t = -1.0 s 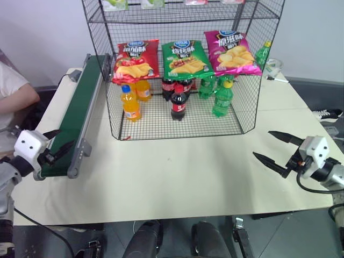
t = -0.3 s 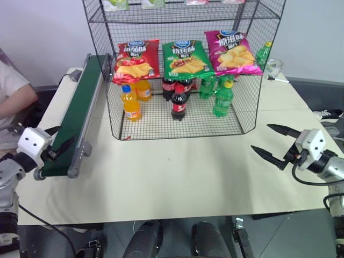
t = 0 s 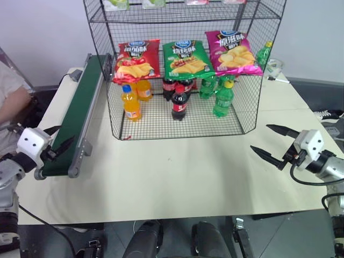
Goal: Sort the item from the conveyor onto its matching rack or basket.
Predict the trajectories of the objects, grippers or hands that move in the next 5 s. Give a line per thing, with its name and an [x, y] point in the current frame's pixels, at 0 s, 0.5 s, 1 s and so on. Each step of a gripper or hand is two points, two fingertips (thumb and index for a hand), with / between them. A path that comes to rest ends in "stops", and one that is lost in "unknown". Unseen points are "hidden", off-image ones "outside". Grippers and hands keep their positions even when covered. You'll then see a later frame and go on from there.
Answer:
red chip bag: [137, 61] [137, 61] [120, 62] [50, 63] [97, 61] [91, 69] [88, 77] [84, 86] [81, 96] [77, 108] [71, 122]
left gripper: [61, 126]/[75, 137] [65, 128]/[78, 140] [66, 131]/[80, 141] [69, 131]/[82, 141] [72, 133]/[85, 141] [72, 134]/[85, 142] [68, 136]/[82, 144] [57, 140]/[72, 150] [40, 146]/[54, 158] [33, 161]/[45, 171] [39, 167]/[51, 176]
right gripper: [266, 125]/[250, 146] [266, 126]/[250, 147] [266, 127]/[250, 147] [263, 128]/[248, 149] [260, 127]/[246, 148] [257, 127]/[243, 148] [247, 125]/[234, 147] [232, 128]/[221, 151] [200, 147]/[197, 172] [198, 144]/[195, 169] [198, 142]/[195, 166]
human hand: outside [35, 42]/[41, 53] [95, 49]/[103, 62] [47, 41]/[50, 50] [91, 65]/[96, 72] [33, 69]/[41, 62] outside outside outside outside outside

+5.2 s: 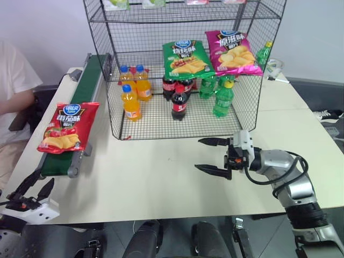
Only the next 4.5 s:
red chip bag: [69, 127] [62, 145] [59, 156] [67, 148] [87, 118] [116, 76] [132, 60] [133, 58] [134, 59] [136, 61]
left gripper: [41, 169]/[54, 178] [45, 167]/[57, 177] [53, 166]/[60, 174] [62, 151]/[63, 156] [77, 114]/[79, 118] [101, 74]/[103, 78] [122, 61]/[124, 65] [129, 60]/[130, 64] [123, 52]/[135, 68] [115, 92]/[133, 107]
right gripper: [198, 141]/[195, 166] [198, 141]/[195, 166] [198, 141]/[194, 166] [197, 140]/[193, 165] [205, 129]/[196, 152] [218, 108]/[202, 128] [223, 101]/[204, 120] [223, 102]/[203, 121] [220, 104]/[201, 123] [218, 105]/[201, 125]

